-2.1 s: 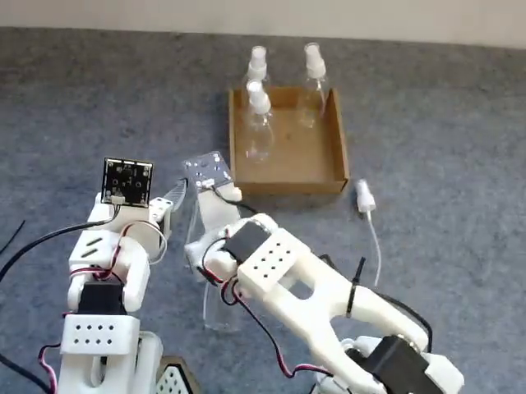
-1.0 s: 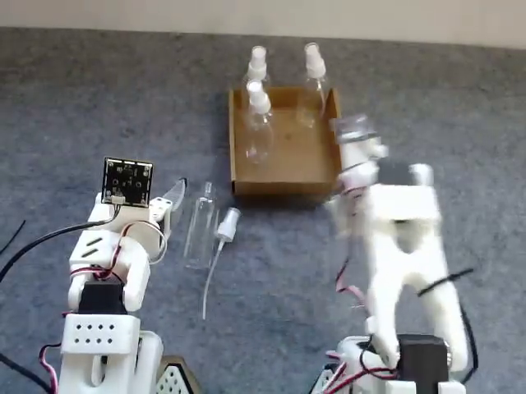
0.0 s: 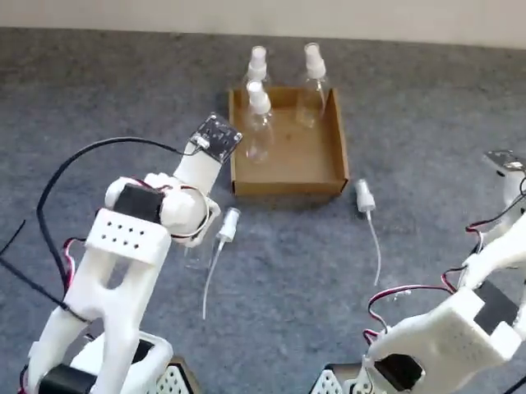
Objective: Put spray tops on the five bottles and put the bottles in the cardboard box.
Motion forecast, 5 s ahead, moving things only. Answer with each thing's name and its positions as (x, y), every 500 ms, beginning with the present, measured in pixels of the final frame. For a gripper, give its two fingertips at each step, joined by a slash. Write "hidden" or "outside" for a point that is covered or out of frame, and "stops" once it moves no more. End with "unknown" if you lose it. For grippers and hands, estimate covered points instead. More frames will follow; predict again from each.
clear plastic bottle: (437, 300) (436, 298) hidden hidden hidden hidden hidden hidden (375, 189) (283, 190) (273, 211)
white spray top with tube: (219, 254) (219, 254) (219, 254) (219, 254) (217, 255) (215, 255) (213, 257) (215, 263) hidden (191, 130) (236, 105)
left gripper: (191, 218)/(216, 231) (206, 222)/(232, 237) (214, 226)/(239, 243) (215, 225)/(238, 237) (218, 225)/(238, 236) (221, 226)/(237, 235) (225, 229)/(238, 237) (228, 216)/(242, 225) (202, 155)/(221, 162) (184, 89)/(213, 94) (223, 61)/(256, 68)
right gripper: (468, 267)/(505, 282) (440, 270)/(481, 280) (413, 302)/(460, 294) (421, 300)/(467, 294) (430, 296)/(472, 297) (440, 291)/(476, 300) (449, 284)/(480, 300) (439, 244)/(467, 254) (356, 187)/(391, 183) (258, 188)/(299, 173) (245, 207)/(286, 189)

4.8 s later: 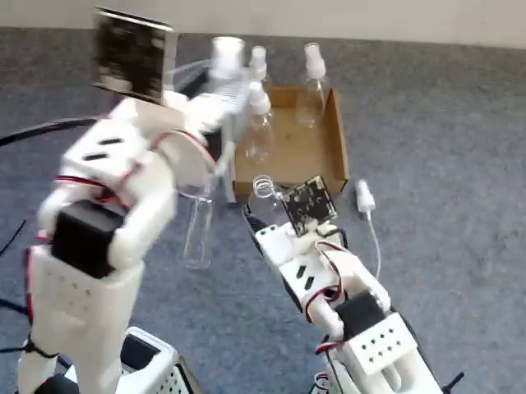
clear plastic bottle: (272, 210) (273, 212) (275, 214) (275, 214) (279, 212) (279, 212) (279, 212) (276, 213) (268, 218) (268, 219) (268, 223)
white spray top with tube: (228, 105) (249, 104) (266, 110) (270, 146) (274, 182) (273, 190) (273, 191) (271, 193) (261, 198) (262, 199) (263, 205)
left gripper: (214, 64)/(247, 71) (237, 58)/(270, 65) (257, 61)/(289, 69) (262, 104)/(289, 113) (261, 149)/(289, 158) (240, 140)/(282, 152) (216, 117)/(256, 132) (219, 117)/(250, 130) (219, 117)/(250, 130) (221, 123)/(252, 134) (242, 161)/(269, 169)
right gripper: (245, 207)/(286, 190) (245, 208)/(285, 189) (246, 209)/(284, 189) (247, 208)/(285, 188) (250, 205)/(289, 187) (250, 205)/(289, 187) (250, 204)/(289, 187) (248, 206)/(287, 188) (239, 211)/(277, 192) (239, 212)/(277, 193) (241, 223)/(279, 198)

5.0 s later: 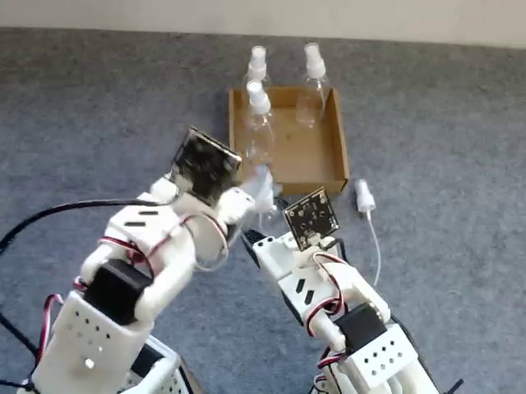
clear plastic bottle: (268, 223) (270, 228) (271, 233) (286, 236) (293, 233) (327, 163) (324, 127) (317, 134) stops
white spray top with tube: (263, 205) (266, 211) (269, 218) (284, 219) (288, 217) (328, 141) (325, 100) (320, 112) (320, 110) (324, 109) (326, 109)
left gripper: (242, 161)/(269, 169) (237, 153)/(272, 168) (232, 144)/(275, 167) (239, 153)/(265, 164) (230, 159)/(250, 167) (163, 184)/(181, 186) (155, 181)/(172, 182) stops
right gripper: (241, 223)/(279, 198) (241, 224)/(281, 199) (242, 225)/(283, 199) (258, 221)/(298, 208) (269, 220)/(307, 207) (305, 143)/(344, 138) (303, 105)/(339, 103) (299, 117)/(333, 114) (298, 113)/(332, 112) (300, 111)/(344, 111) (301, 109)/(348, 109)

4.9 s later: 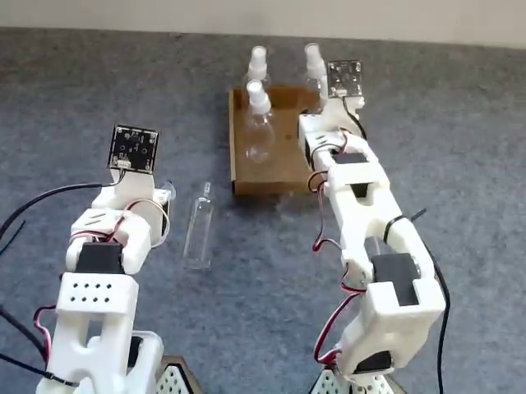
left gripper: (155, 181)/(171, 182) (155, 181)/(171, 182) (155, 181)/(171, 182) (160, 170)/(179, 172) (196, 175)/(218, 181) (202, 173)/(229, 180) (197, 175)/(226, 185) (194, 173)/(222, 184) (194, 172)/(222, 181) (169, 167)/(201, 172) (134, 172)/(163, 173)
right gripper: (300, 111)/(347, 111) (306, 103)/(353, 103) (311, 120)/(358, 118) (242, 215)/(288, 199) (242, 216)/(288, 203) (235, 221)/(281, 207) (227, 227)/(273, 211) (220, 235)/(266, 218) (219, 236)/(265, 220) (224, 231)/(270, 215) (272, 218)/(321, 207)

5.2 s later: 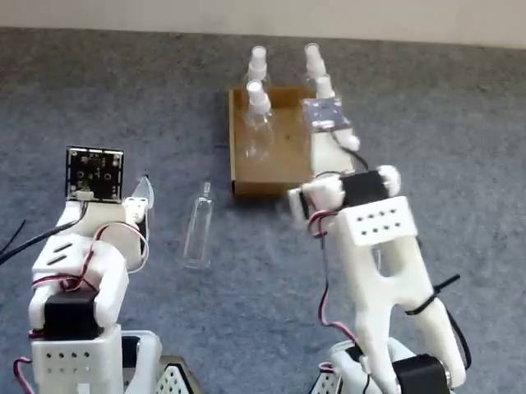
clear plastic bottle: (201, 228) (201, 228) (201, 228) (201, 228) (201, 228) (201, 228) (201, 228) (201, 228) (201, 228) (239, 225) (288, 220)
white spray top with tube: (371, 224) (371, 224) (374, 222) (383, 218) (392, 214) stops
left gripper: (120, 175)/(146, 175) (129, 187)/(150, 187) (134, 194)/(153, 195) (136, 195)/(154, 196) (137, 196)/(155, 197) (123, 198)/(141, 198) (103, 223)/(121, 222) (90, 243)/(108, 241) (82, 250)/(100, 247) (84, 250)/(102, 247) (86, 250)/(104, 248)
right gripper: (296, 212)/(345, 204) (334, 208)/(381, 207) (366, 210)/(410, 215) (390, 222)/(430, 230) (413, 235)/(449, 245) (399, 207)/(437, 218) (306, 197)/(349, 193) (226, 214)/(270, 204) (179, 230)/(222, 223) (223, 224)/(258, 219) (275, 215)/(304, 210)

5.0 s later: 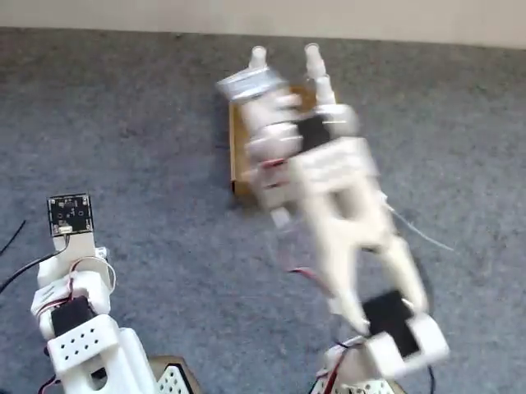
clear plastic bottle: (288, 220) (374, 226) (460, 232) (465, 239) stops
white spray top with tube: (395, 213) (396, 213) (396, 213) (399, 210) (399, 210) (399, 210) (399, 210) (397, 212) (397, 212) hidden (322, 171)
left gripper: (86, 250)/(104, 248) (90, 250)/(108, 248) (93, 250)/(111, 248) (94, 250)/(112, 249) (94, 250)/(112, 249) (95, 250)/(113, 248) (97, 250)/(115, 248) (97, 250)/(115, 248) (97, 250)/(115, 248) (97, 250)/(115, 248) (95, 246)/(113, 244)
right gripper: (275, 215)/(304, 210) (360, 226)/(390, 226) (446, 236)/(476, 241) (465, 213)/(503, 225) (372, 185)/(419, 194) (376, 193)/(417, 200) (380, 200)/(414, 207) (375, 177)/(414, 185) (368, 194)/(398, 195) (375, 199)/(396, 199) (335, 178)/(353, 175)

